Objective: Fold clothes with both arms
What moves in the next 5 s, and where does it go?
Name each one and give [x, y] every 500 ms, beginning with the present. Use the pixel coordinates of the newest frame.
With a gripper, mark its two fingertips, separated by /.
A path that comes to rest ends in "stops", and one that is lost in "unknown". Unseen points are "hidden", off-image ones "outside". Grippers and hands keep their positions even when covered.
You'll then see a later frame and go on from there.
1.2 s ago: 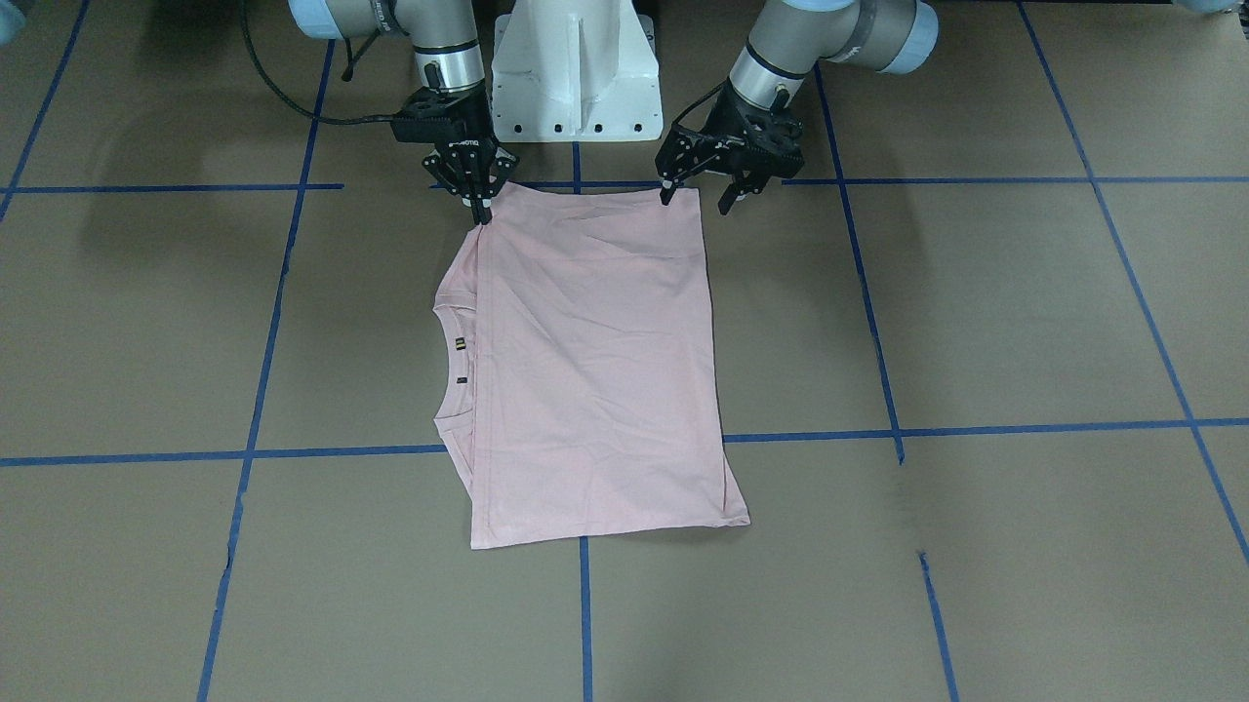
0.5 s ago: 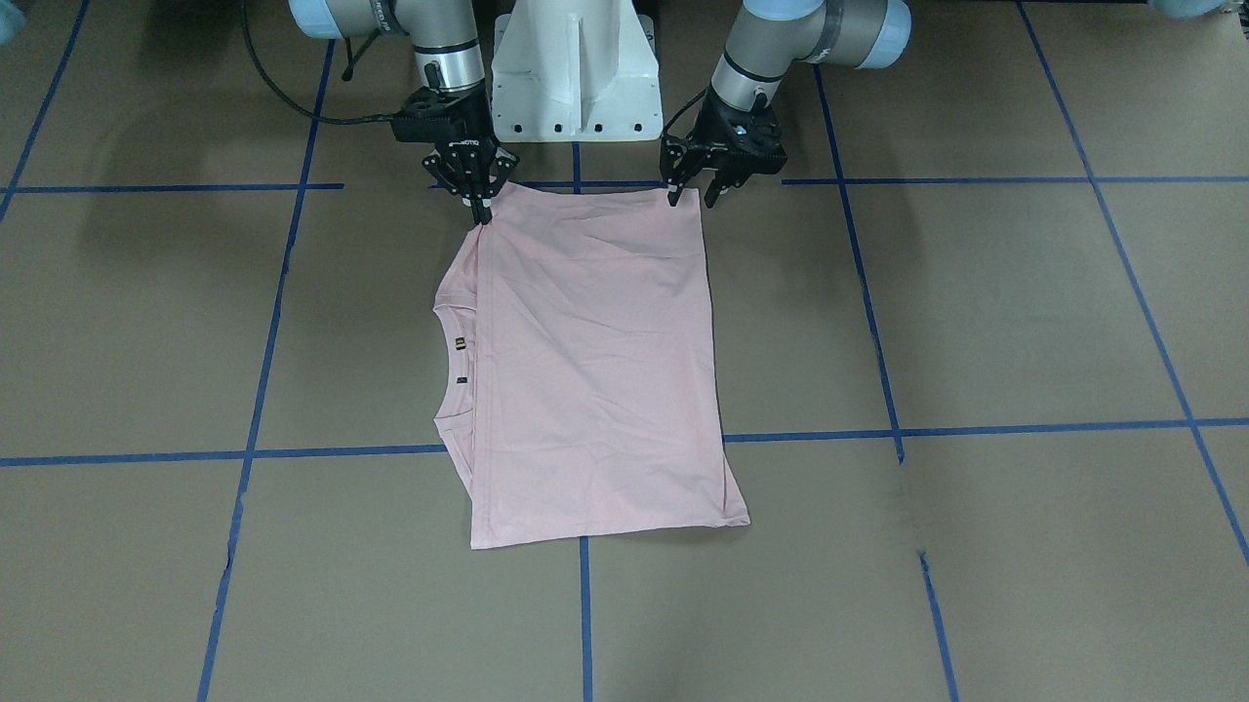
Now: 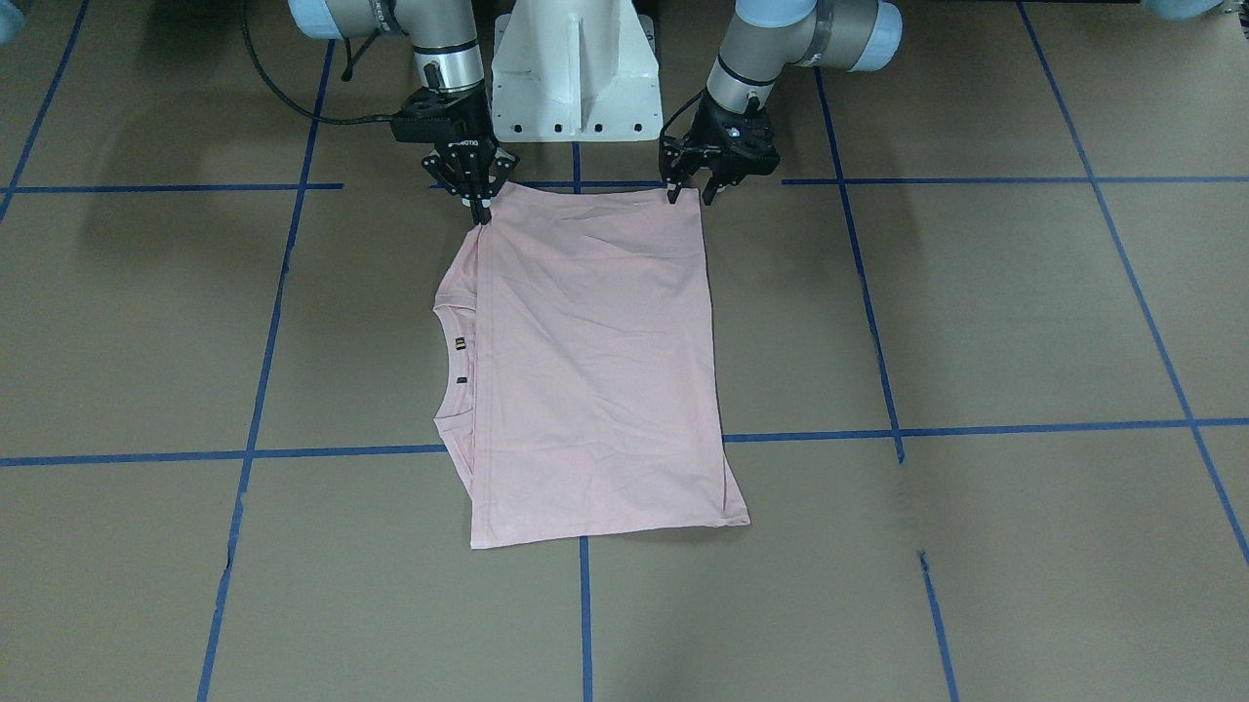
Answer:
pink T-shirt: [587, 365] [587, 365] [587, 365] [584, 319] [580, 270] [574, 257] [578, 290] [581, 323] [588, 339] stops
robot's left gripper: [702, 202]/[670, 200] [696, 199]/[670, 197] [683, 197]/[680, 197] [676, 159]/[675, 158] [677, 71]/[676, 71] [671, 98]/[670, 98] [681, 177]/[680, 177] [705, 266]/[704, 266] [755, 395]/[750, 395] [808, 420]/[749, 409] [815, 412]/[742, 398]
robot's right gripper: [486, 228]/[484, 228] [486, 228]/[484, 228] [485, 229]/[483, 228] [481, 217]/[479, 217] [468, 129]/[465, 129] [477, 133]/[474, 133] [476, 207]/[474, 207] [479, 294]/[477, 293] [488, 420]/[467, 416] [496, 440]/[424, 432] [490, 430]/[414, 423]

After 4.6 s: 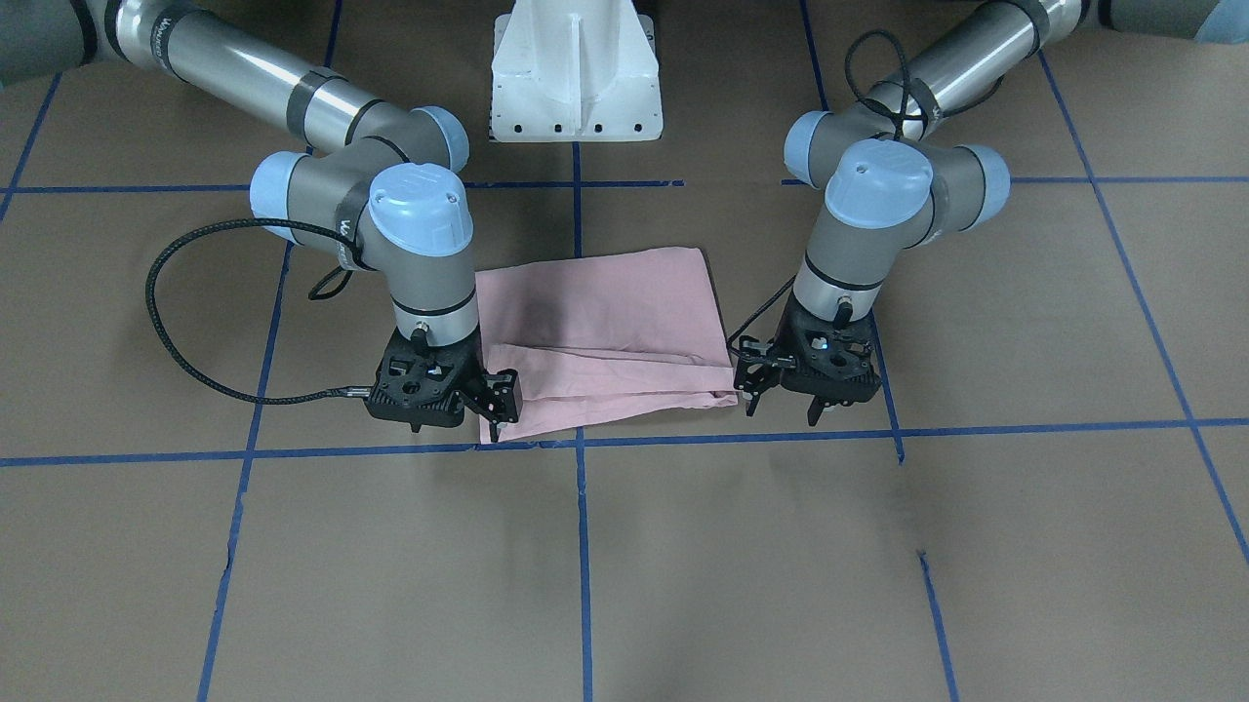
robot's left gripper: [813, 417]/[744, 404] [820, 410]/[746, 395] [969, 391]/[889, 363] [1246, 365]/[1149, 332] outside outside outside outside outside stops
robot's right gripper: [497, 434]/[422, 427] [479, 429]/[402, 424] [315, 384]/[227, 389] outside outside outside outside outside stops

